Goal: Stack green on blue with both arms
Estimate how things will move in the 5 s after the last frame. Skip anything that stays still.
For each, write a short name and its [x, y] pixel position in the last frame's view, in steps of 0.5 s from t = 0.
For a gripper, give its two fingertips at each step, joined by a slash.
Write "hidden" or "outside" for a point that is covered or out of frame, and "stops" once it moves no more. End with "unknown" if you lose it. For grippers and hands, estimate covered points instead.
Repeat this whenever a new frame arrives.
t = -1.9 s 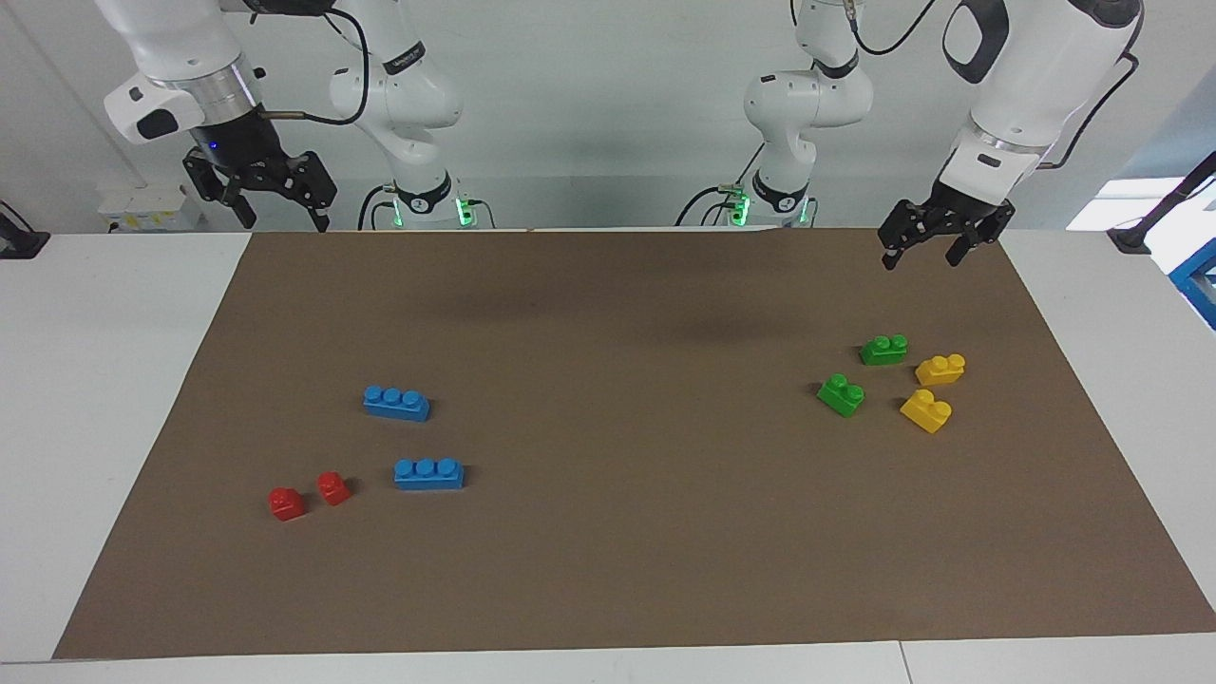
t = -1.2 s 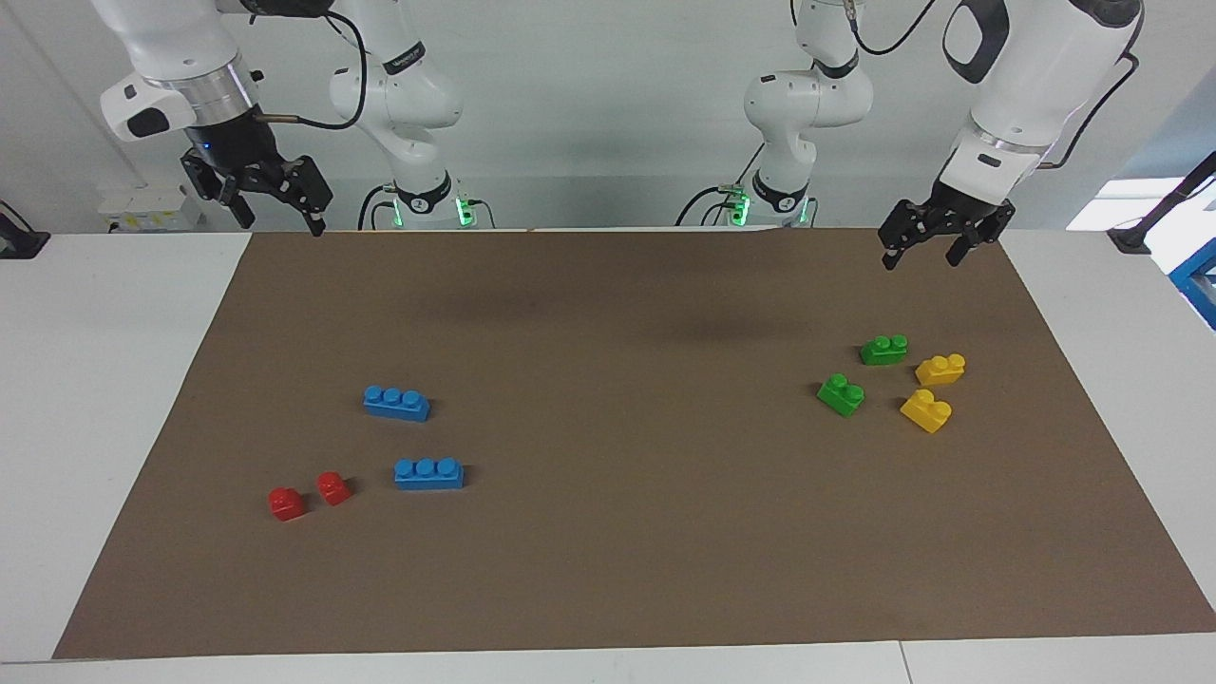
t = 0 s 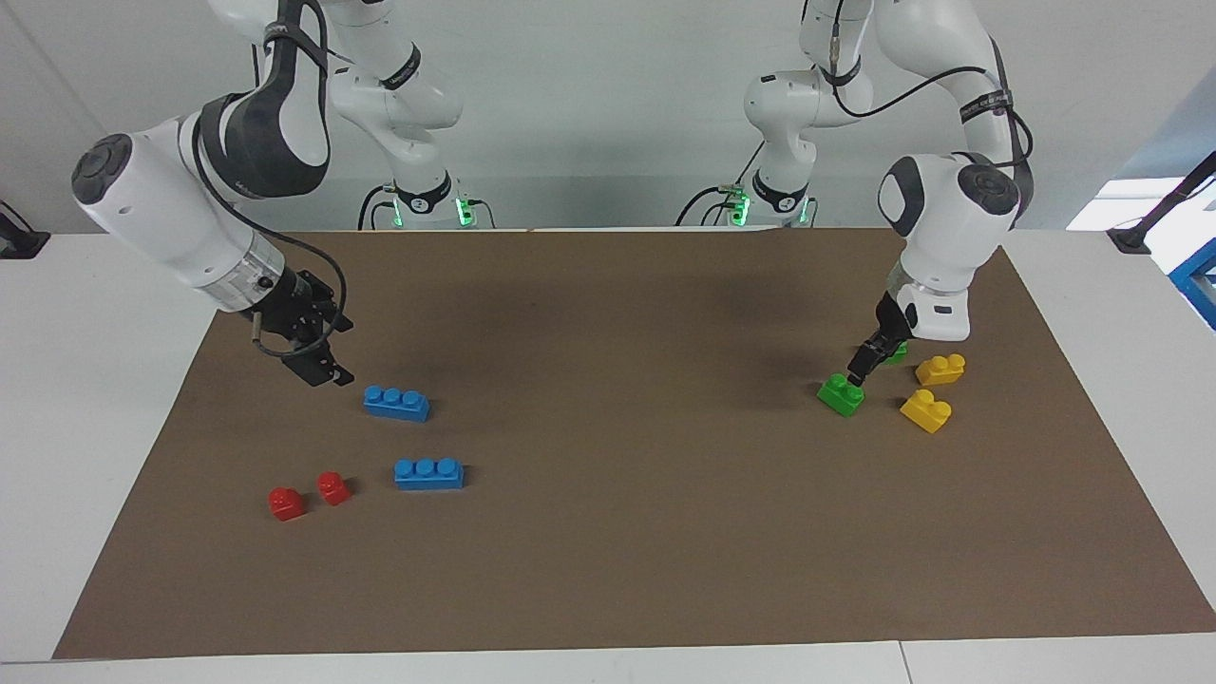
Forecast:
green brick: [842, 393] [842, 393] [839, 393] [838, 393] [838, 393] [838, 393] [841, 391] [849, 385] [830, 365] [783, 342] [752, 330]
robot's left gripper: [859, 382]/[888, 354] [842, 404]/[859, 369] [839, 406]/[857, 371] [843, 420]/[861, 385] [846, 424]/[863, 390] [846, 421]/[858, 399] [848, 417]/[855, 404] [857, 418]/[864, 405] [856, 385]/[864, 371] [799, 367]/[804, 350] [773, 353]/[774, 336]
robot's right gripper: [347, 331]/[348, 380] [355, 374]/[351, 425] [380, 413]/[375, 466] [403, 436]/[396, 490] [412, 454]/[405, 508] [415, 457]/[409, 511] [421, 452]/[416, 505] [408, 453]/[400, 505] [408, 453]/[400, 504] [402, 467]/[397, 495] [404, 471]/[401, 490]

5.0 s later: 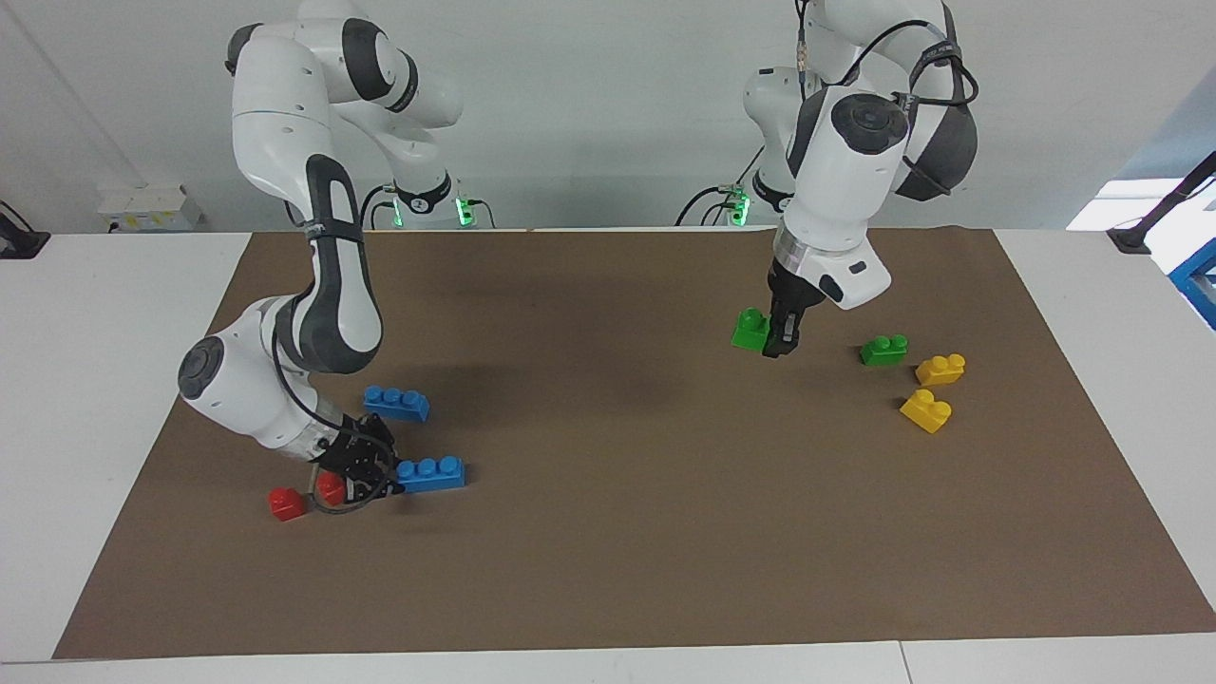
green brick: [752, 331] [749, 323] [743, 320] [733, 318] [716, 332] [706, 360] [682, 381] [675, 390] stops
long blue brick: [431, 473] [470, 461] [573, 416] [643, 398] [656, 399] stops
robot's left gripper: [773, 355]/[774, 337] [769, 344]/[770, 327] [766, 343]/[765, 325] [757, 340]/[756, 323] [733, 350]/[731, 332] [726, 382]/[723, 364] [697, 397]/[694, 380] [697, 409]/[695, 392] stops
robot's right gripper: [403, 471]/[400, 490] [433, 463]/[430, 483] [542, 416]/[542, 436] [613, 396]/[613, 415] [630, 395]/[629, 412] [625, 397]/[624, 414] [637, 398]/[636, 414] stops

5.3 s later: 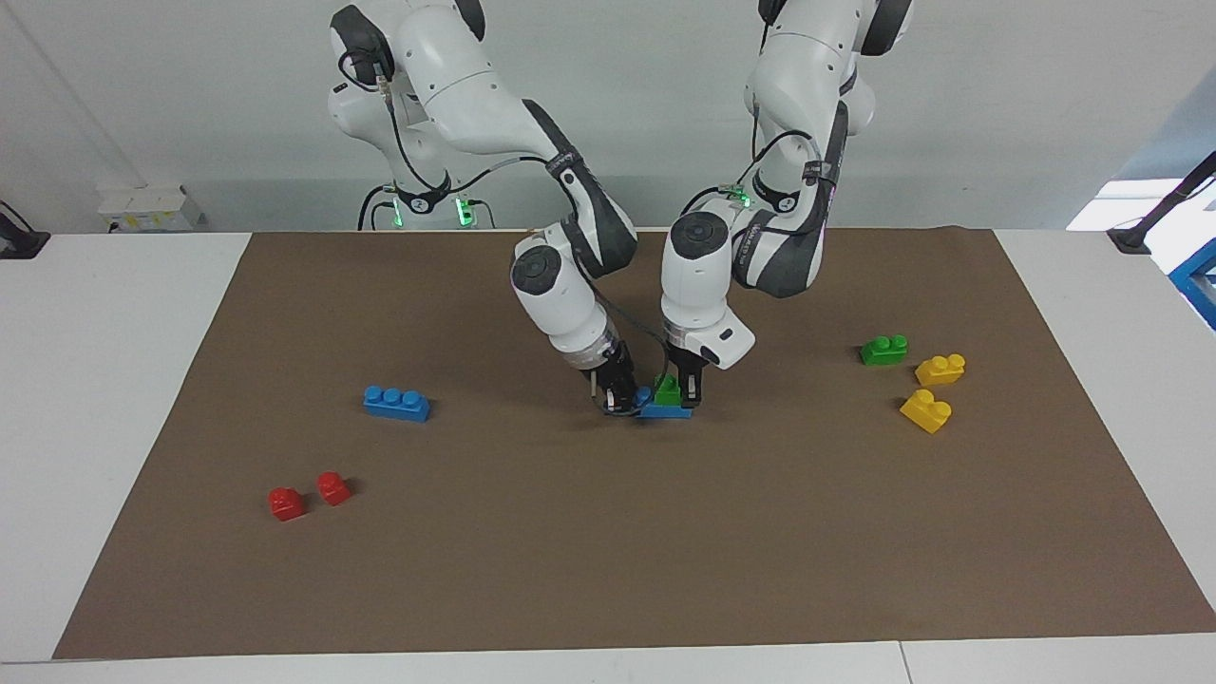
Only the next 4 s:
robot's left gripper: [688, 408]/[687, 392] [695, 410]/[693, 369] [745, 389]/[753, 346] [835, 371]/[863, 335] [885, 308]/[936, 290] [887, 283]/[943, 273] [885, 257]/[940, 248] stops
robot's right gripper: [637, 398]/[636, 415] [633, 387]/[632, 424] [629, 385]/[626, 430] [568, 385]/[558, 435] [469, 353]/[482, 393] [338, 324]/[389, 333] [297, 256]/[361, 256] [276, 243]/[342, 246] [275, 236]/[341, 241]

